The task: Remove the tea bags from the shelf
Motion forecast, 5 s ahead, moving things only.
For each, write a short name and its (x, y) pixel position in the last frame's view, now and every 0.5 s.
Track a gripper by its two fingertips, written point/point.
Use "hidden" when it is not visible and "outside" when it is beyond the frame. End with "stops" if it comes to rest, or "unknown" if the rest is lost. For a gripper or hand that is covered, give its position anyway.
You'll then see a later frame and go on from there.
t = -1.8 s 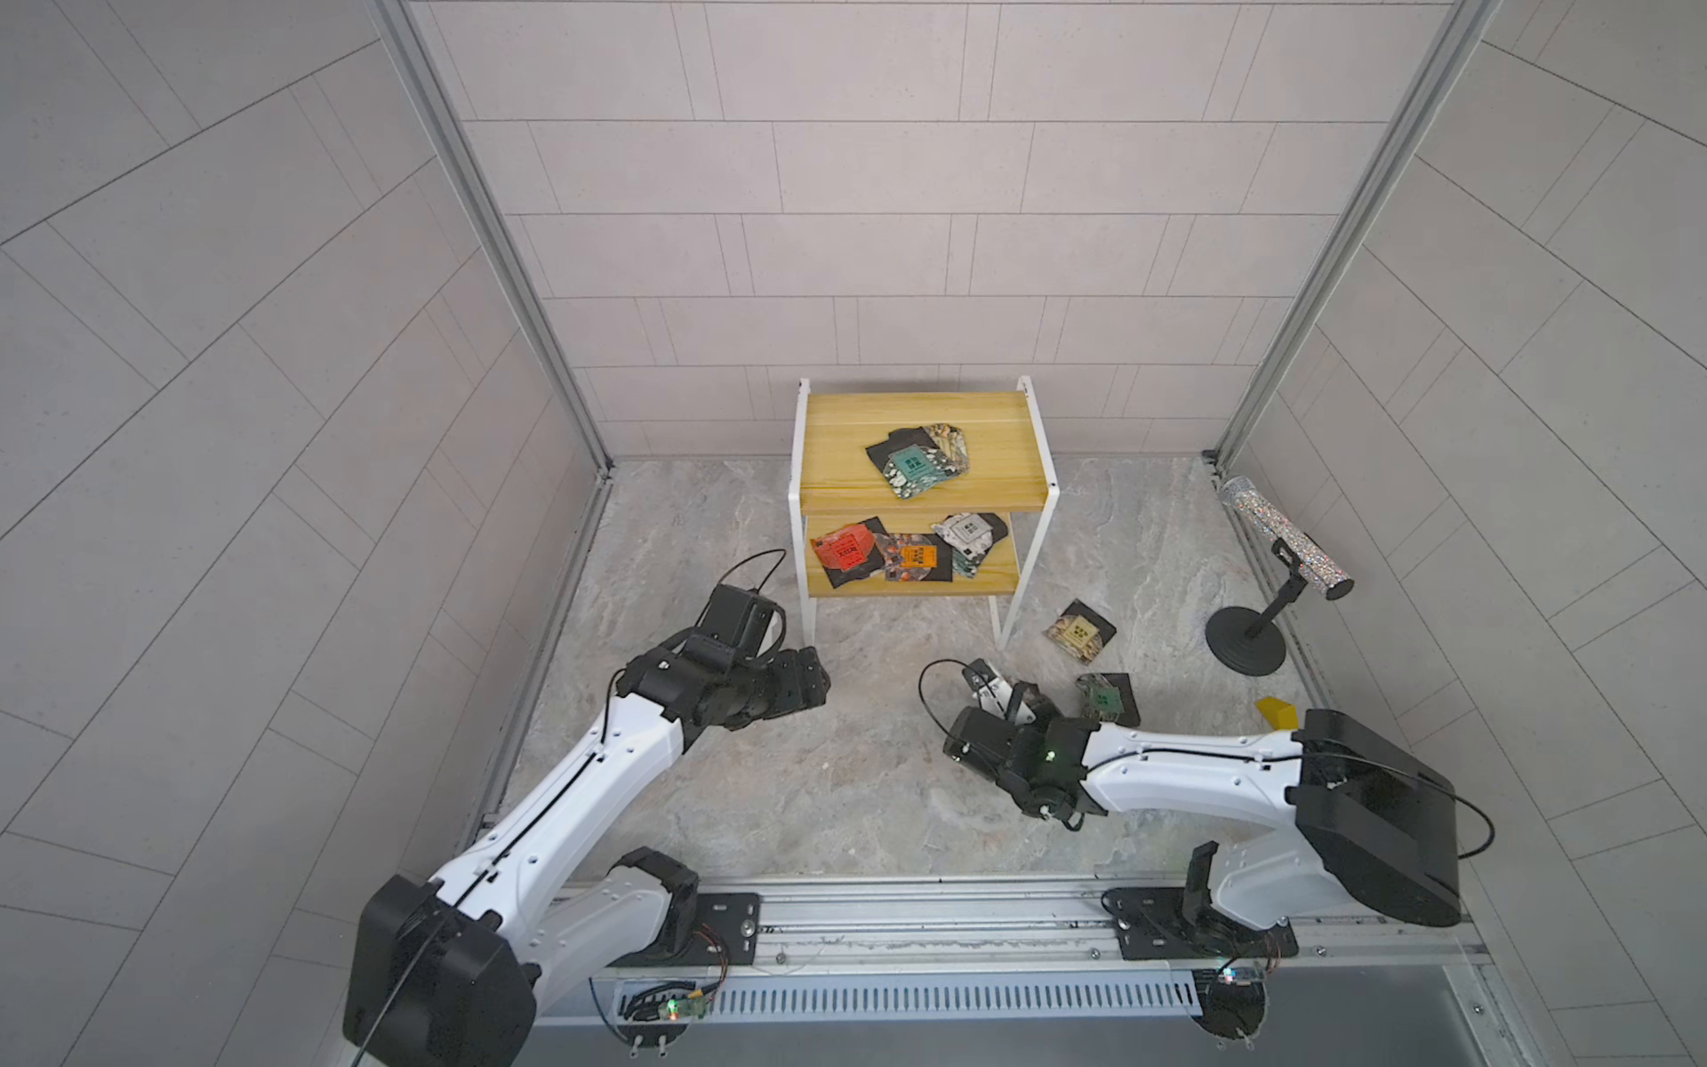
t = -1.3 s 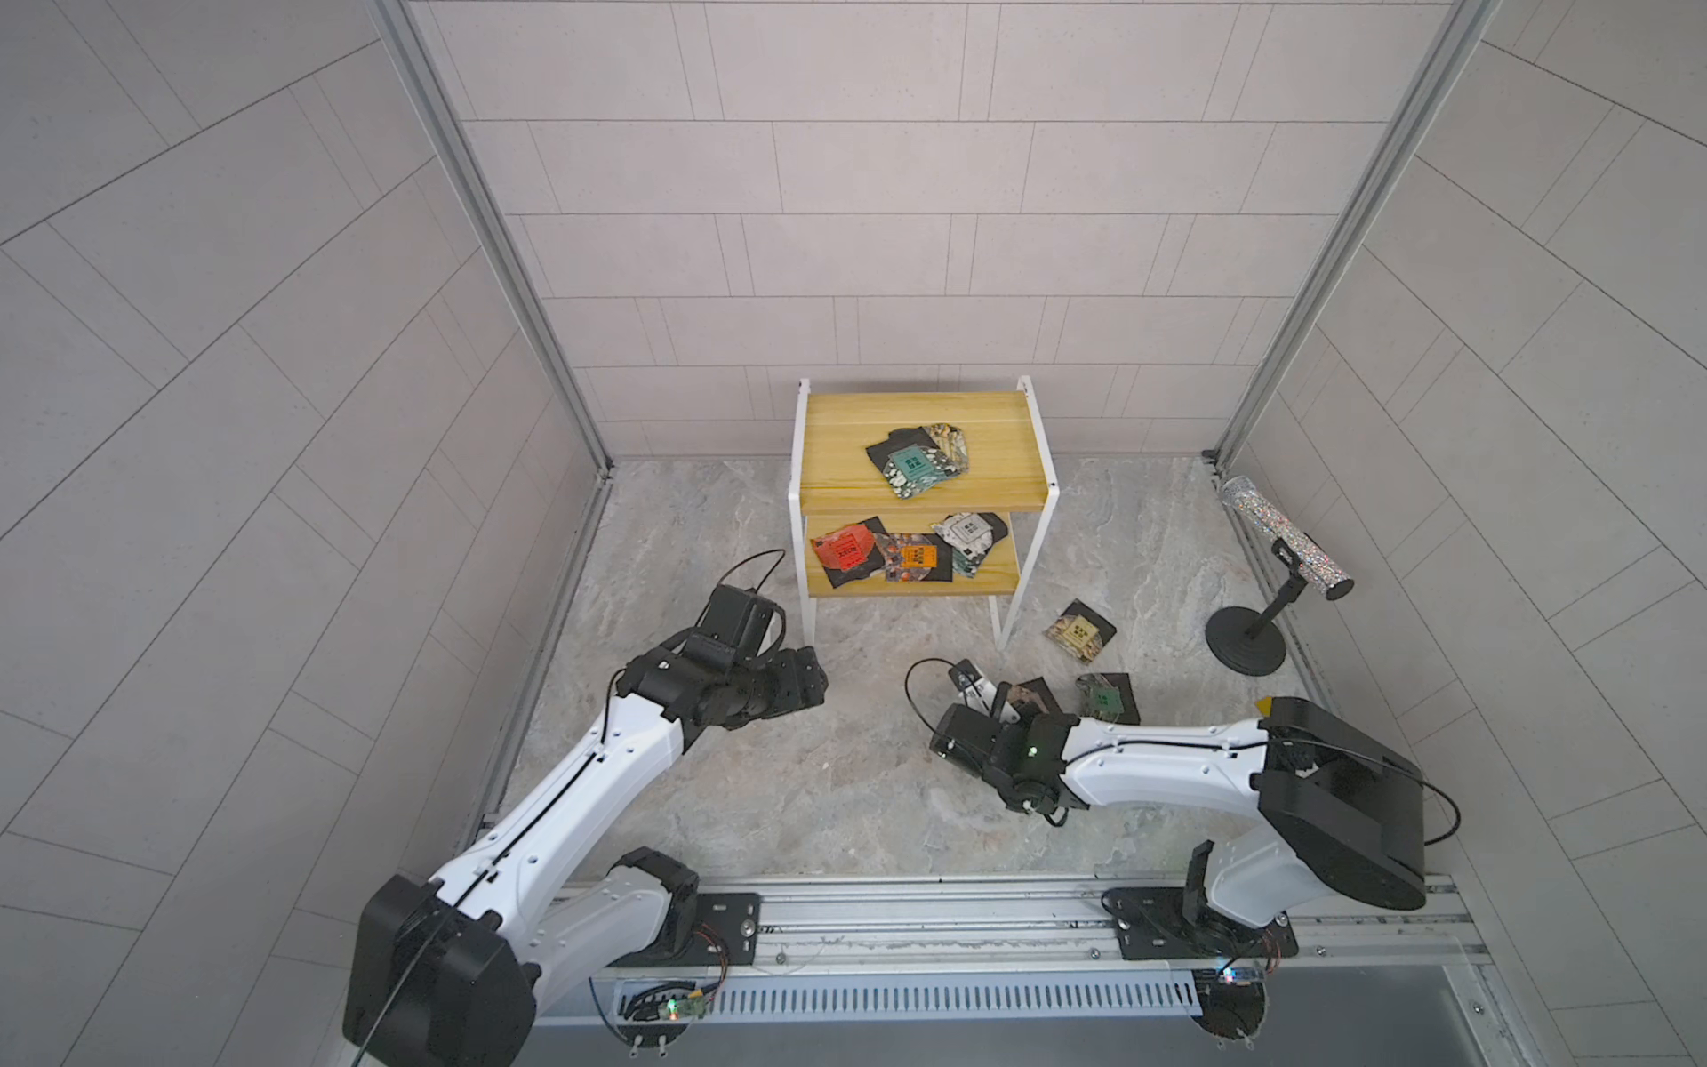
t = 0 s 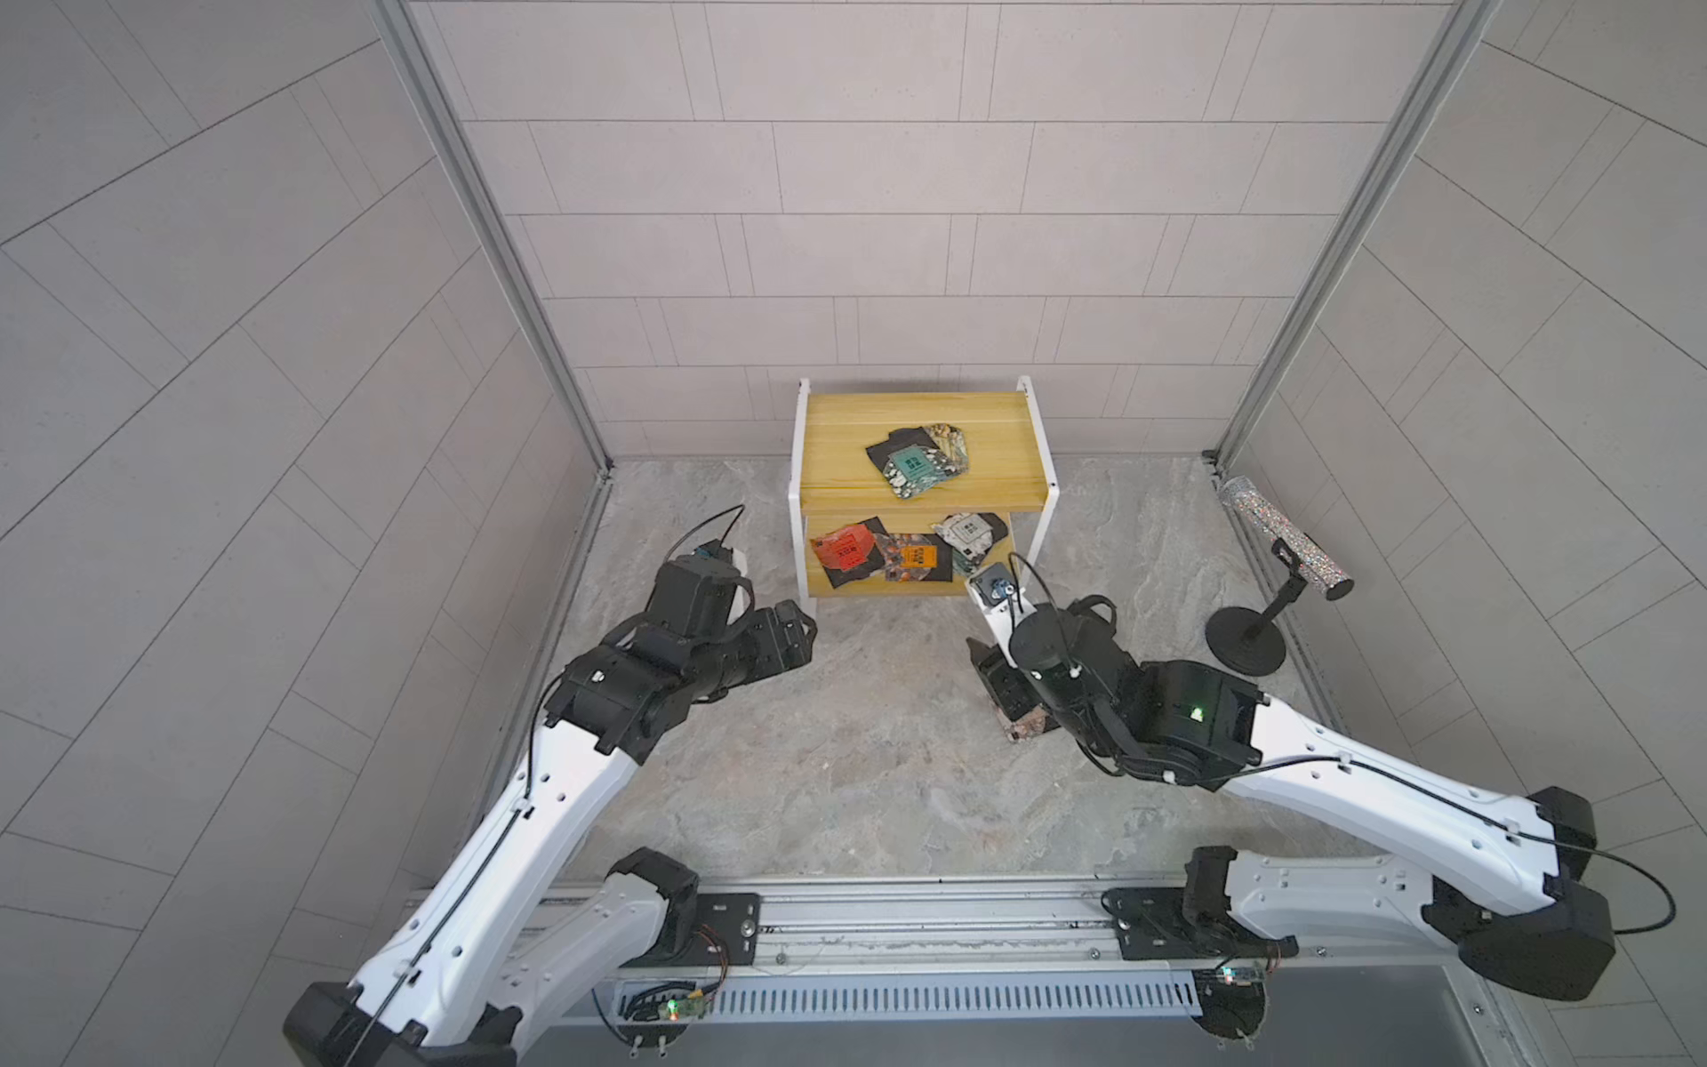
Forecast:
teal-label tea bag: (907, 461) (907, 461) (907, 461) (906, 462) (905, 463) (904, 465) (902, 467) (907, 465) (914, 463) (926, 462) (947, 487)
left gripper: (803, 608)/(814, 651) (803, 568)/(819, 614) (811, 552)/(824, 598) (808, 555)/(822, 599) (805, 558)/(820, 601) (803, 561)/(819, 603) (803, 566)/(819, 606) (803, 567)/(819, 609) (803, 568)/(819, 611) (803, 568)/(819, 611) (803, 585)/(819, 626)
right gripper: (971, 656)/(1008, 632) (971, 574)/(1006, 552) (907, 491)/(944, 472) (895, 485)/(931, 466) (884, 479)/(917, 461) (876, 475)/(906, 457) (881, 475)/(904, 462) (885, 473)/(901, 463) (893, 472)/(904, 464) (904, 472)/(915, 464) (939, 508)/(949, 500)

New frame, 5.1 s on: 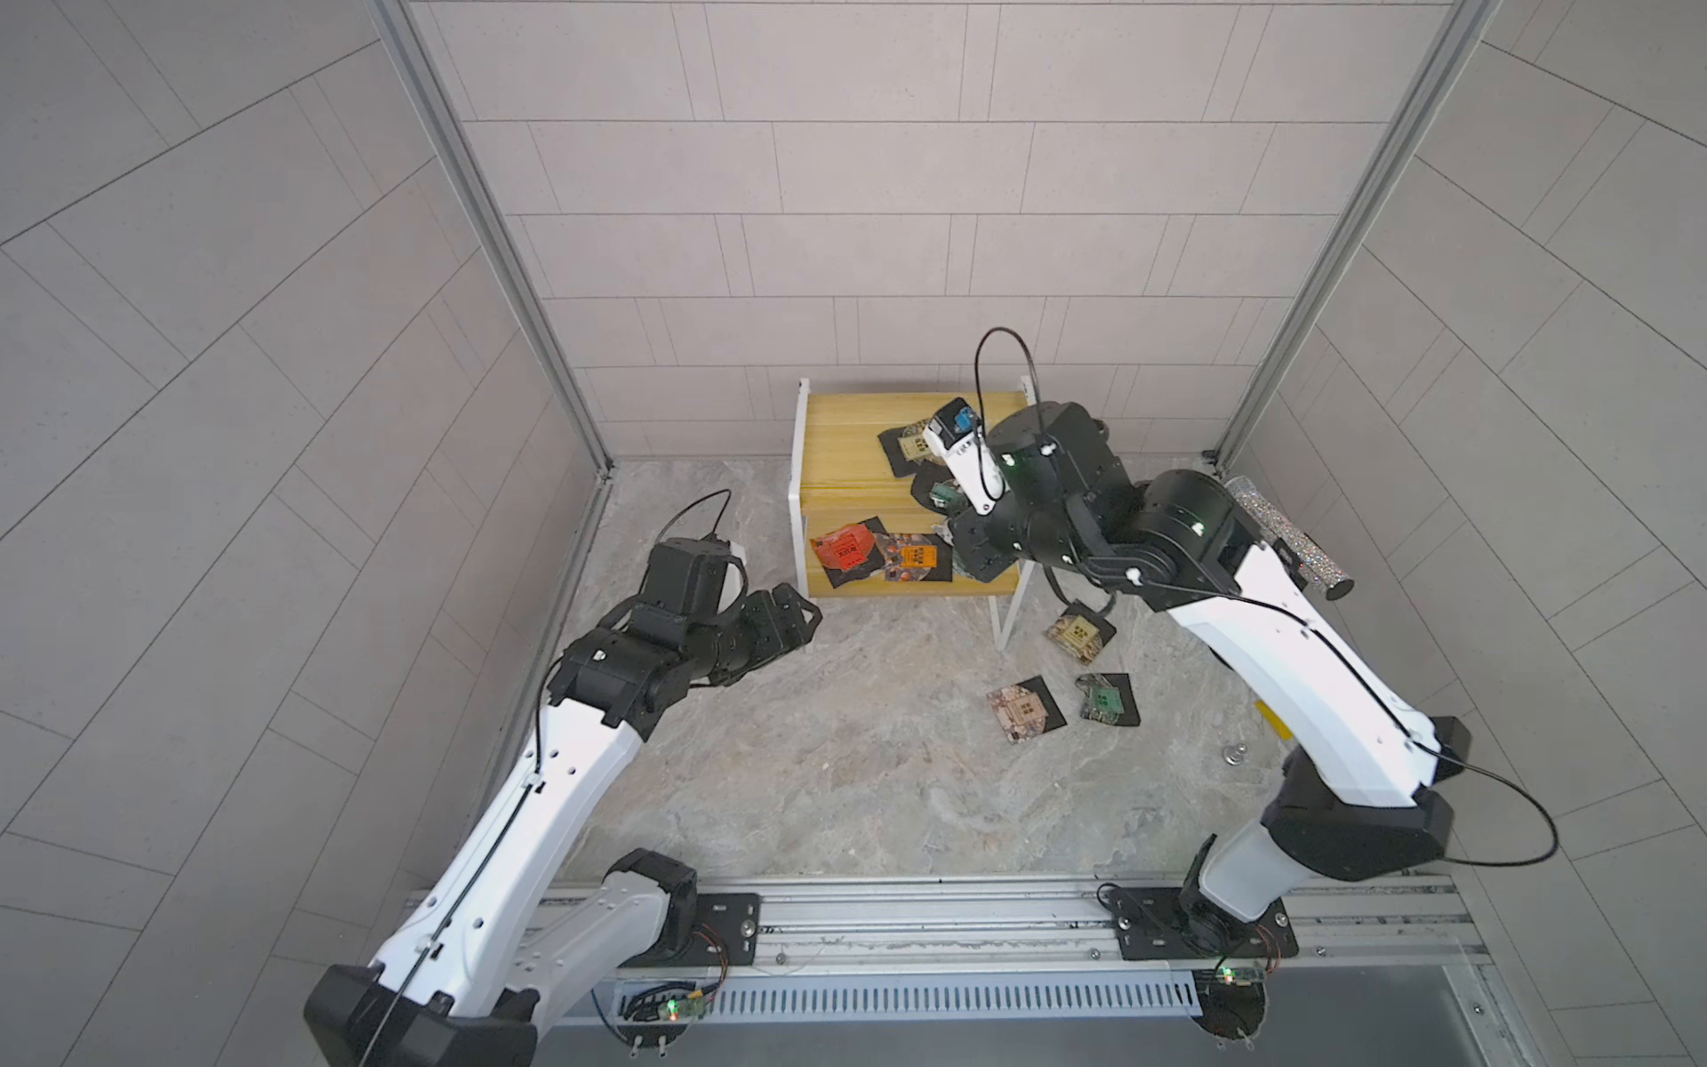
teal-label tea bag: (952, 493) (975, 595) (966, 676) (952, 702) (942, 704) hidden hidden hidden (957, 686) stops
left gripper: (803, 590)/(819, 630) (806, 634)/(818, 671) (805, 652)/(816, 690) (803, 659)/(816, 696) (802, 659)/(813, 696) (800, 659)/(811, 696) (800, 659)/(811, 696) (797, 633)/(809, 672) (795, 598)/(809, 639) (797, 562)/(813, 604) (799, 546)/(815, 588)
right gripper: (947, 517)/(957, 509) (994, 625)/(1005, 617) (977, 707)/(988, 699) (955, 730)/(966, 722) (933, 738)/(947, 725) (923, 742)/(948, 710) (926, 734)/(955, 702) (932, 708)/(963, 678) (931, 659)/(965, 633) (923, 566)/(960, 544) (913, 489)/(950, 469)

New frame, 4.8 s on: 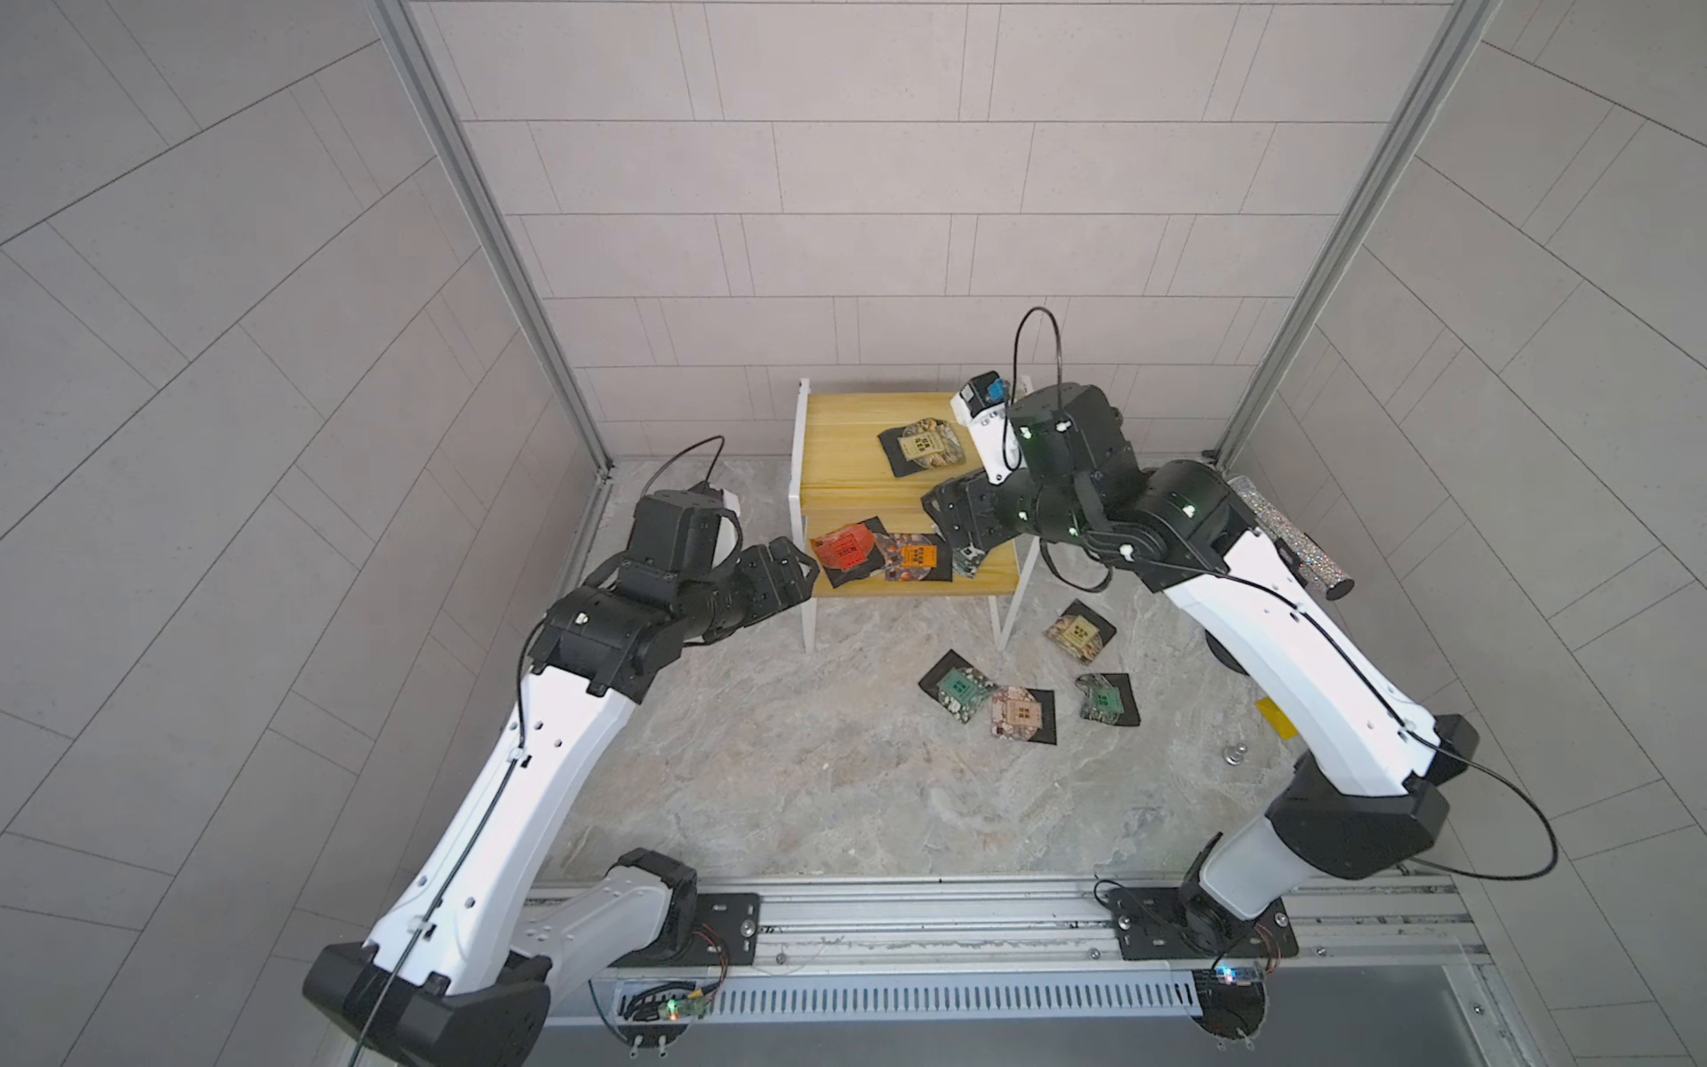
left gripper: (800, 544)/(816, 587) (798, 548)/(814, 590) (795, 551)/(811, 594) (793, 559)/(809, 601) (791, 567)/(807, 608) (789, 574)/(806, 614) stops
right gripper: (923, 501)/(960, 480) (897, 471)/(935, 453) (872, 441)/(909, 427) (872, 435)/(903, 423) (878, 435)/(902, 425) (883, 435)/(901, 427) (893, 443)/(909, 432) (901, 445)/(923, 427) (888, 435)/(917, 421) (892, 431)/(923, 421) (902, 436)/(929, 426)

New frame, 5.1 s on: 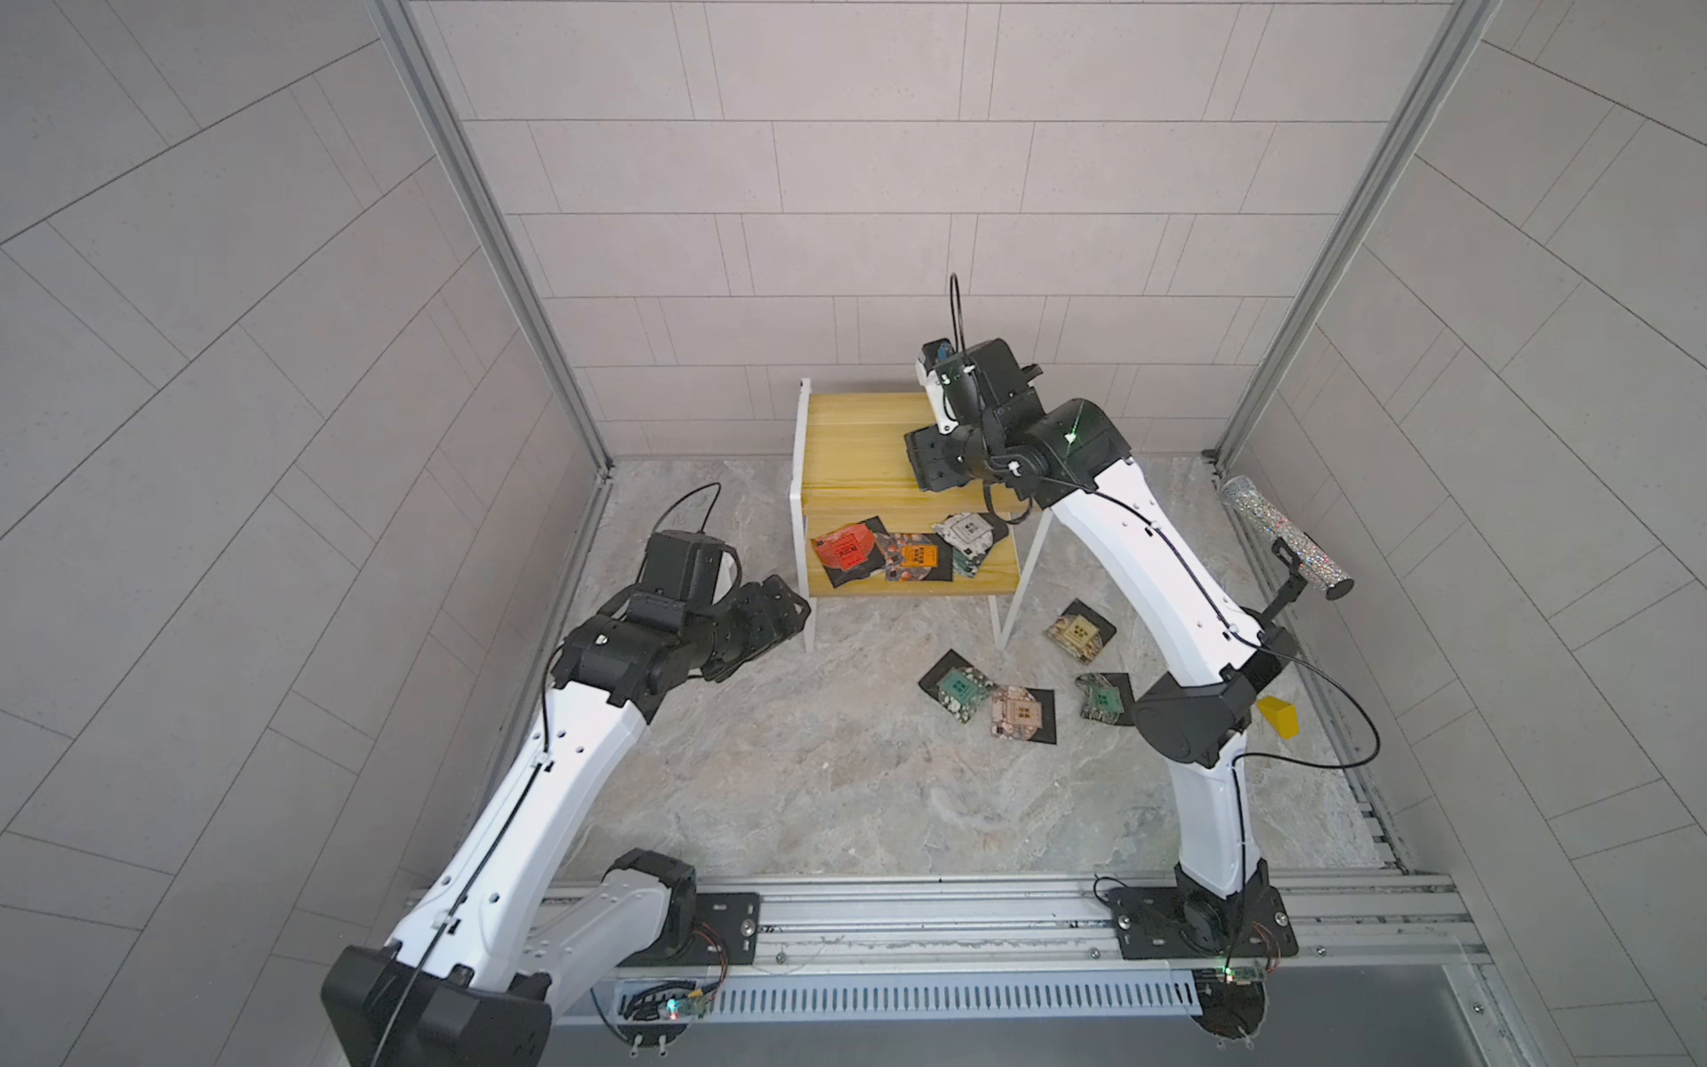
yellow-label tea bag: hidden hidden hidden (982, 437) (1038, 419) hidden hidden hidden (1085, 558) stops
left gripper: (792, 582)/(808, 619) (792, 582)/(808, 619) (795, 584)/(811, 622) (795, 586)/(811, 624) (795, 588)/(811, 626) (798, 599)/(813, 636) (797, 614)/(810, 652) stops
right gripper: (904, 437)/(931, 427) (920, 441)/(936, 433) (923, 456)/(934, 448) (952, 445)/(962, 437) (1037, 442)/(1047, 434) (1116, 467)/(1124, 461) (1097, 504)/(1105, 499) (1075, 527)/(1085, 524) (1057, 543)/(1075, 540) (1051, 542)/(1080, 538) (1063, 536)/(1086, 520)

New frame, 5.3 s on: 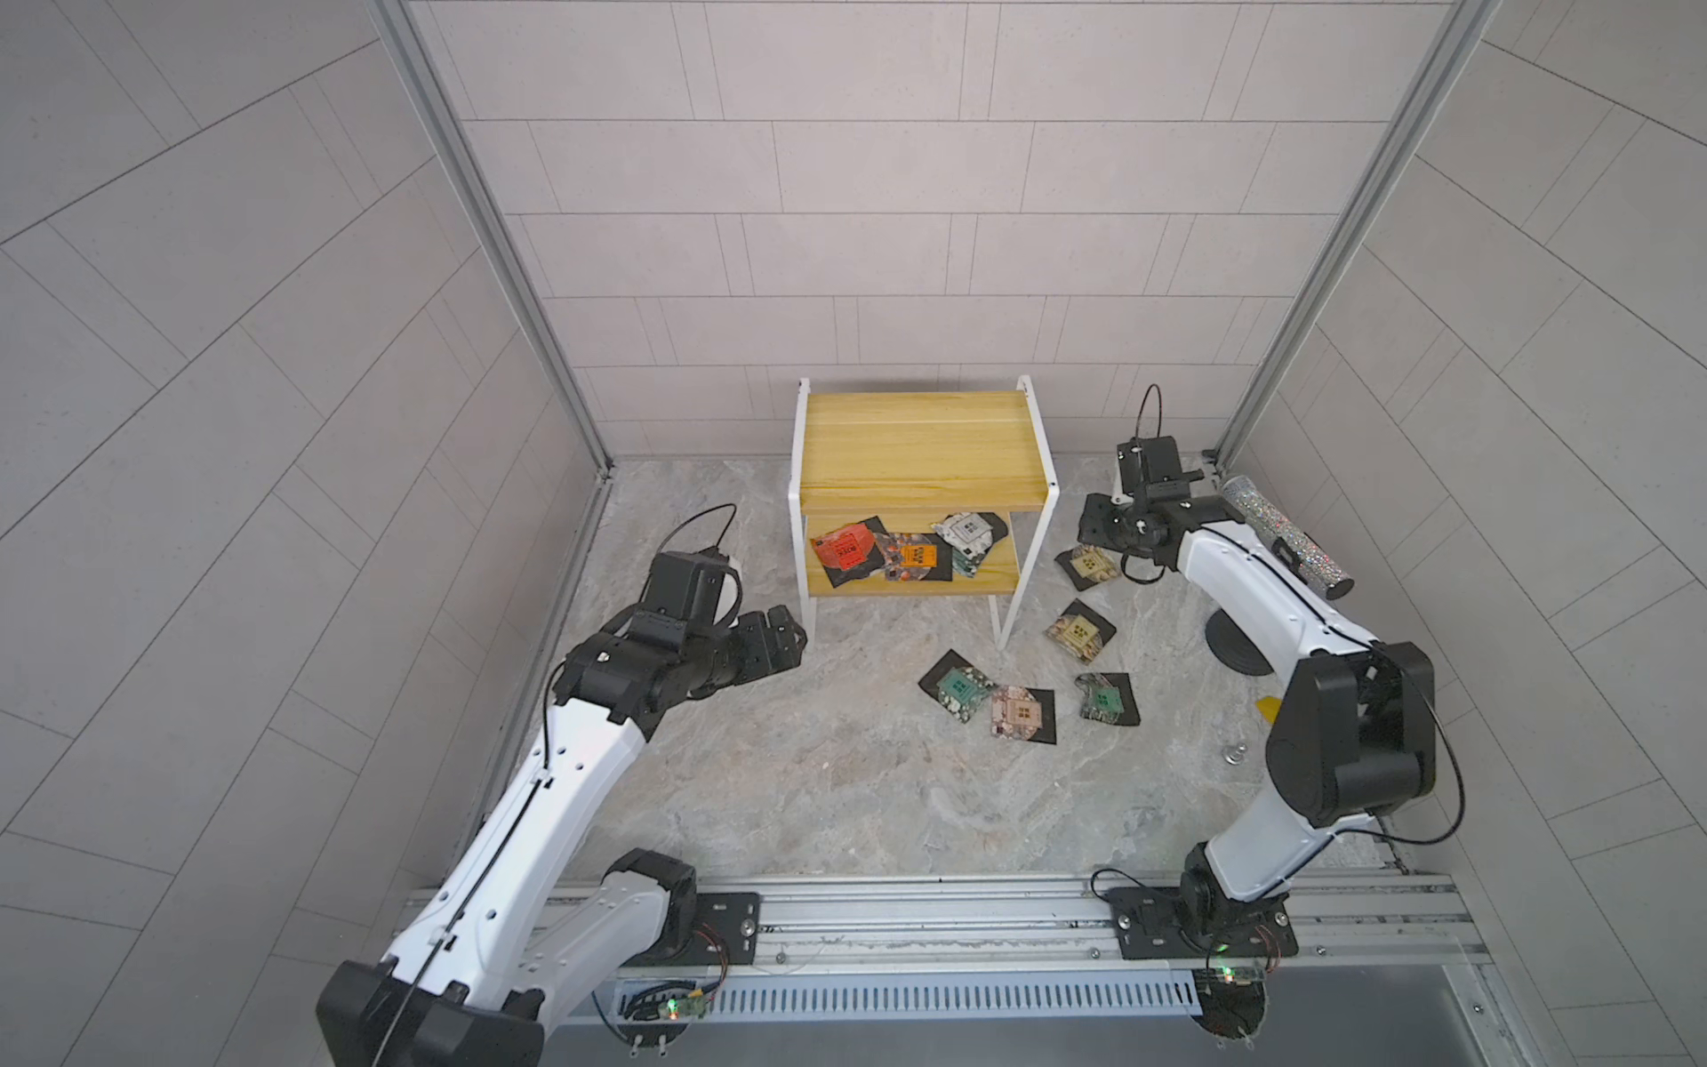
left gripper: (795, 614)/(806, 654) (853, 638)/(851, 680) (886, 672)/(864, 718) (908, 620)/(910, 667) (926, 578)/(947, 626) (926, 574)/(947, 622) (923, 574)/(940, 607) (919, 576)/(928, 590) (914, 576)/(922, 587) (909, 579)/(918, 590) (912, 606)/(920, 616)
right gripper: (1080, 531)/(1094, 499) (1104, 587)/(1118, 550) (1075, 656)/(1072, 622) (1075, 680)/(1066, 641) (1075, 699)/(1062, 656) stops

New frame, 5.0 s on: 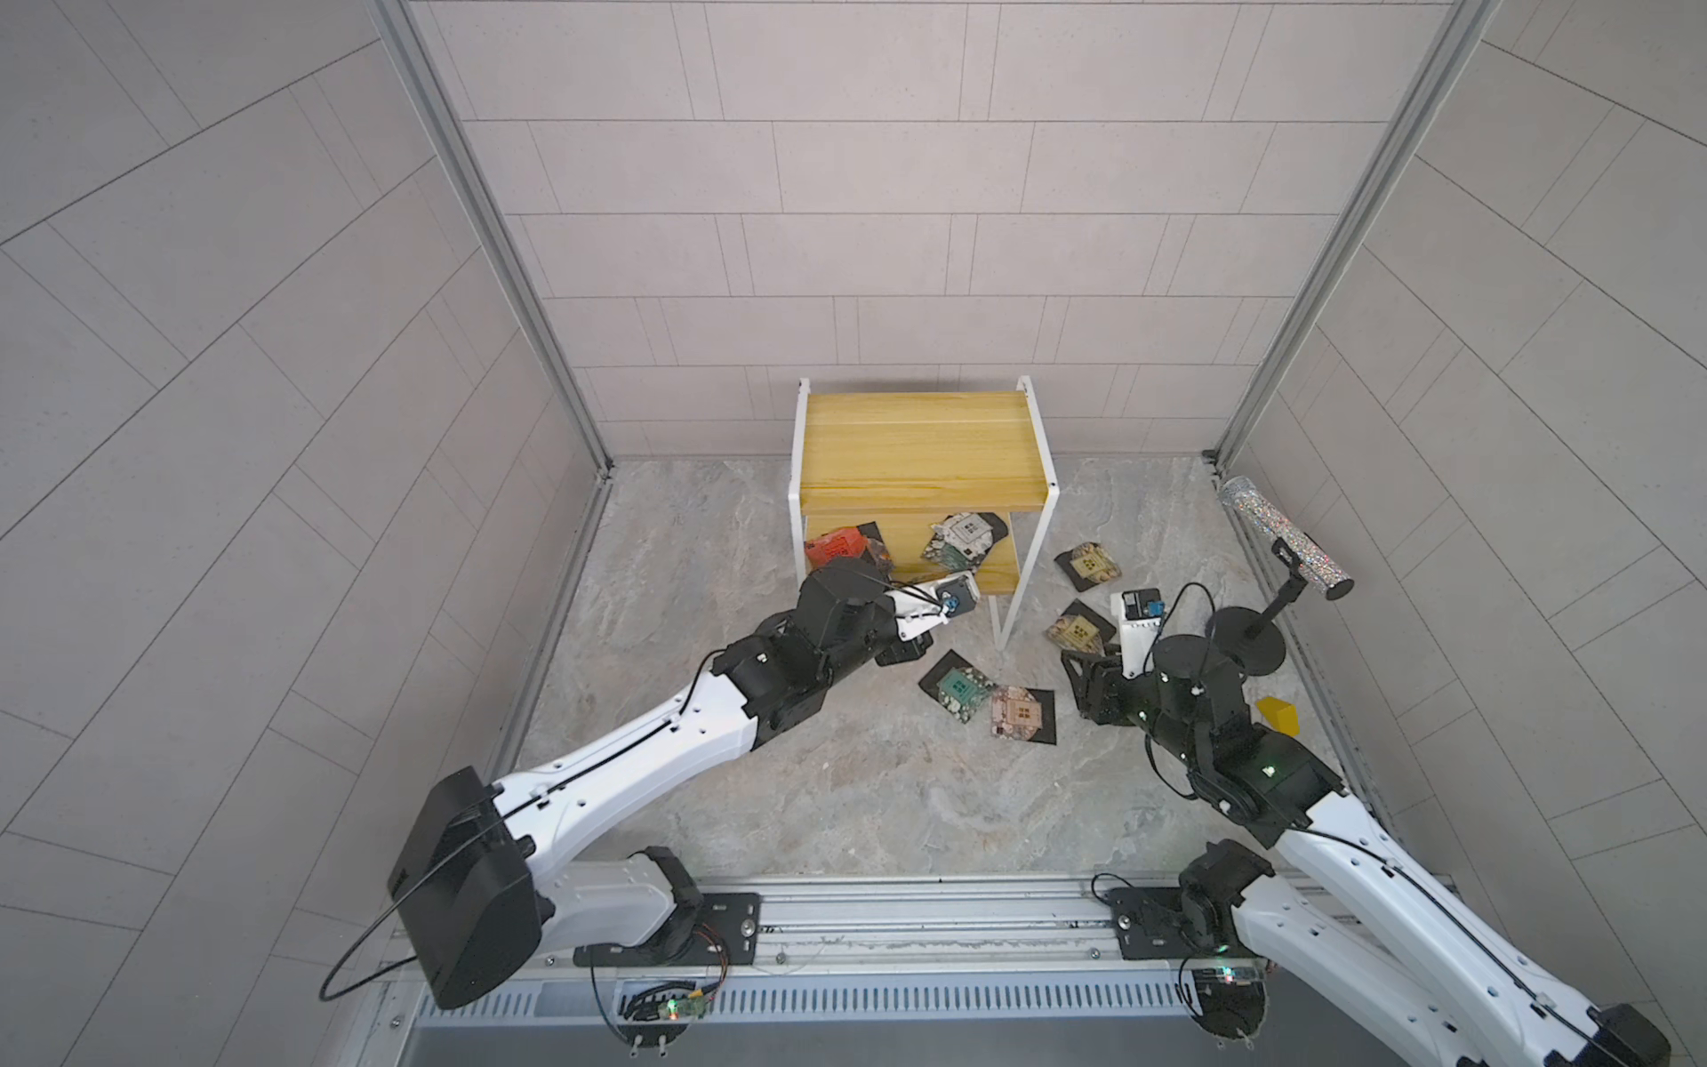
orange-label tea bag: (915, 590) (926, 651) (884, 695) (875, 714) stops
left gripper: (912, 606)/(920, 616) (912, 670)/(920, 678) (893, 702)/(901, 710) (894, 719)/(902, 727) (900, 714)/(917, 741) (901, 708)/(922, 744) (894, 703)/(909, 745) (885, 699)/(892, 746) (877, 694)/(875, 747) (893, 686)/(883, 736) (913, 633)/(913, 676)
right gripper: (1075, 699)/(1064, 656) (1075, 699)/(1064, 656) (1077, 699)/(1066, 656) (1077, 699)/(1067, 656) (1080, 699)/(1069, 654) (1082, 697)/(1072, 651) (1057, 696)/(1057, 660) (1024, 695)/(1039, 672) (991, 694)/(1020, 683) (984, 696)/(1016, 688) (1007, 689)/(1039, 686)

